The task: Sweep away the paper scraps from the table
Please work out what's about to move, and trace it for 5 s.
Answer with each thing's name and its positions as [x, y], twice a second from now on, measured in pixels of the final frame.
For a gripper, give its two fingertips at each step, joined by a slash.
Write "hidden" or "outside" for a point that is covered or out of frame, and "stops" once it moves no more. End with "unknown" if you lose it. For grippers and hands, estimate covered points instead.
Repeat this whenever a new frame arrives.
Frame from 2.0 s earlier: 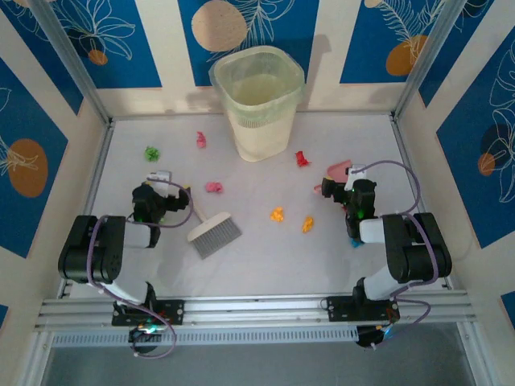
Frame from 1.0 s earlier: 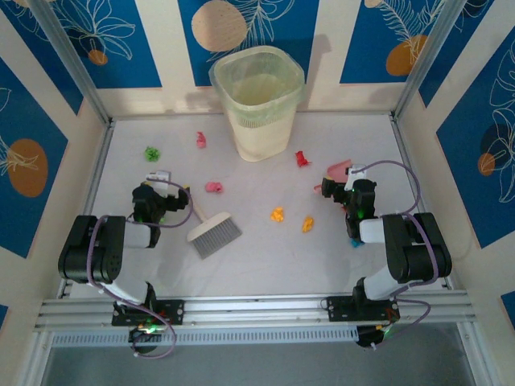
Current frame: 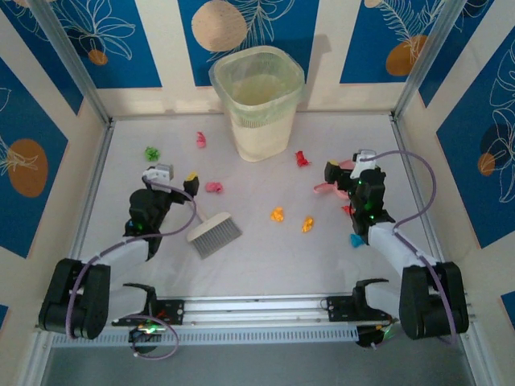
white hand brush with grey bristles: [212, 229] [212, 229] [212, 229] [212, 229] [212, 229] [212, 229] [212, 229] [212, 229] [211, 229] [218, 230] [231, 233]
robot's left gripper: [164, 166]/[192, 172] [175, 157]/[193, 155] [173, 161]/[188, 152] [204, 176]/[227, 172] [179, 204]/[203, 195] [179, 218]/[200, 209] [186, 216]/[203, 207] [191, 213]/[206, 205] [194, 212]/[203, 207] [196, 209]/[199, 207] [202, 198]/[205, 197]
robot's right gripper: [333, 162]/[362, 164] [361, 164]/[380, 183] [338, 167]/[359, 186] [298, 178]/[325, 188] [266, 208]/[286, 205] [264, 210]/[283, 205] [265, 209]/[284, 204] [266, 208]/[285, 203] [269, 205]/[289, 201] stops

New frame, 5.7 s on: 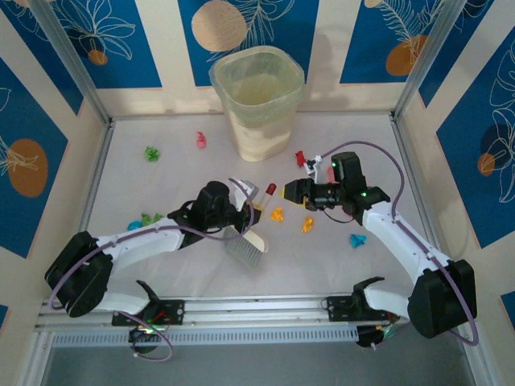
white hand brush with grey bristles: [249, 236] [251, 239] [253, 242] [254, 244] [251, 241] [245, 232] [237, 220] [230, 208] [223, 200] [217, 195] [211, 189]
robot's left gripper: [260, 209]/[262, 212] [267, 221]/[270, 223] [270, 225]/[272, 227] [270, 225]/[272, 227] [269, 223]/[272, 227] [248, 192]/[262, 195] [239, 210]/[247, 199] [237, 215]/[244, 200] [241, 208]/[245, 194] [244, 202]/[245, 196] [231, 200]/[233, 196]
robot's right gripper: [280, 194]/[288, 198] [277, 199]/[287, 204] [279, 202]/[291, 206] [275, 207]/[283, 210] [276, 207]/[280, 209] [269, 198]/[273, 201] [265, 195]/[268, 199] [264, 197]/[266, 201] [265, 201]/[267, 205] [256, 203]/[259, 207] [243, 205]/[258, 212]

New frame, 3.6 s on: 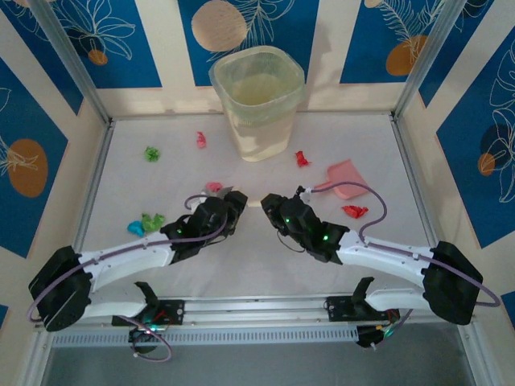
white hand brush with grey bristles: [229, 205] [222, 199] [216, 194] [209, 190] [204, 195] [202, 200] [201, 202] [200, 203] [200, 203] [198, 203] [202, 206]
robot's left gripper: [239, 214]/[245, 198] [241, 207]/[245, 194] [244, 199]/[245, 195] [227, 200]/[229, 196] [221, 210]/[223, 206] [223, 213]/[225, 208] [221, 214]/[223, 210] [220, 214]/[222, 209] [219, 215]/[221, 210] [219, 214]/[221, 209] [217, 208]/[228, 186]
robot's right gripper: [264, 199]/[267, 203] [263, 201]/[266, 205] [256, 203]/[258, 206] [241, 205]/[257, 208] [238, 224]/[254, 207] [232, 228]/[244, 214] [228, 221]/[238, 211] [229, 222]/[238, 213] [228, 223]/[236, 215] [229, 220]/[233, 216] [238, 221]/[242, 218]

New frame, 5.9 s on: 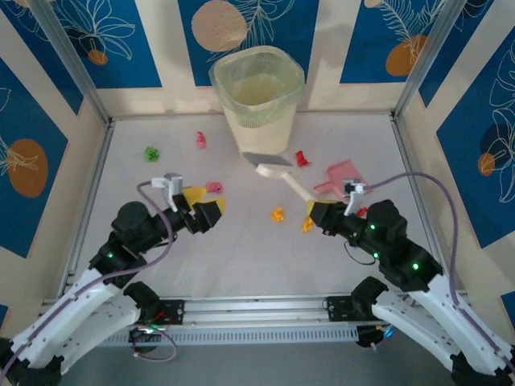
white hand brush with grey bristles: [278, 173] [345, 166] [387, 166] [384, 168] [383, 169] [384, 169] [385, 170] [385, 170] [387, 171] [375, 171] [363, 170]
pink dustpan: [345, 180] [345, 180] [345, 180] [345, 180] [345, 180] [345, 180] [345, 180] [345, 184] [346, 179] [315, 177] [282, 175]
robot's left gripper: [208, 190]/[225, 199] [289, 184]/[306, 202] [321, 161]/[332, 183] [316, 175]/[327, 193] [320, 176]/[331, 193] [318, 184]/[329, 200] [322, 187]/[331, 200] [326, 192]/[329, 197] [322, 189]/[326, 194] [299, 175]/[304, 180] [259, 193]/[265, 197]
robot's right gripper: [309, 202]/[313, 201] [358, 189]/[363, 192] [380, 189]/[384, 194] [376, 193]/[380, 198] [377, 193]/[381, 198] [378, 193]/[383, 198] [379, 195]/[383, 200] [379, 195]/[383, 200] [380, 196]/[384, 201] [384, 197]/[388, 203] [363, 194]/[368, 198]

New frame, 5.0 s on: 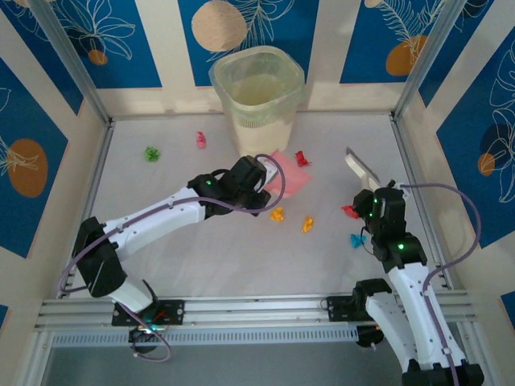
white hand brush with grey bristles: [363, 170] [320, 161] [330, 154] [327, 143] [317, 149] [309, 154] [306, 168] [317, 169] [344, 168] [369, 176] [366, 179]
pink dustpan: [282, 175] [286, 179] [296, 178] [293, 179] [292, 179] [295, 177] [294, 176] [294, 176] [299, 175] [309, 182] [300, 171]
red paper scrap: [302, 159] [302, 159] [302, 159] [302, 159] [302, 159] [298, 162] [294, 173] [292, 180] [294, 179] [300, 186] [288, 176]
robot's left gripper: [259, 193]/[265, 197] [266, 188]/[271, 191] [274, 182]/[280, 186] [271, 184]/[276, 187] [270, 185]/[275, 188] [272, 186]/[277, 189] [273, 184]/[278, 187] [273, 184]/[277, 187] [275, 185]/[279, 188] [286, 193]/[290, 197] [275, 203]/[280, 207]
robot's right gripper: [364, 194]/[368, 198] [328, 178]/[334, 180] [335, 166]/[341, 169] [330, 150]/[336, 153] [319, 152]/[324, 154] [311, 156]/[317, 158] [308, 170]/[313, 172] [322, 177]/[328, 180] [354, 191]/[359, 194] [371, 200]/[375, 204] [365, 205]/[369, 209]

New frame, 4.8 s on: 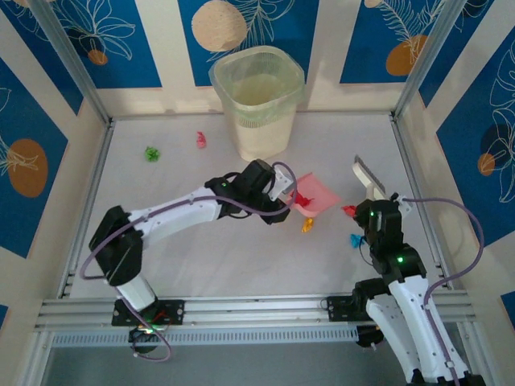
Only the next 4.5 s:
white hand brush with grey bristles: [369, 179] [361, 179] [354, 179] [352, 179] [352, 179] [352, 179] [351, 179] [352, 179] [372, 186] [392, 192]
pink dustpan: [311, 195] [282, 135] [268, 80] [274, 57] [276, 51] [270, 52] [262, 47] [276, 41] [291, 94] [307, 148]
red paper scrap: [300, 199] [270, 142] [258, 89] hidden hidden hidden hidden hidden hidden hidden
robot's left gripper: [283, 209]/[287, 213] [255, 175]/[262, 179] [248, 99]/[256, 100] [263, 87]/[267, 82] [268, 72]/[270, 65] [266, 77]/[266, 70] [260, 72]/[259, 65] [267, 77]/[267, 71] [274, 155]/[277, 154] [277, 170]/[281, 173]
robot's right gripper: [367, 203]/[371, 208] [361, 203]/[366, 207] [353, 202]/[357, 206] [351, 201]/[356, 205] [351, 201]/[356, 205] [350, 202]/[355, 205] [350, 202]/[355, 205] [351, 202]/[356, 205] [357, 207]/[362, 211] [385, 208]/[389, 214]

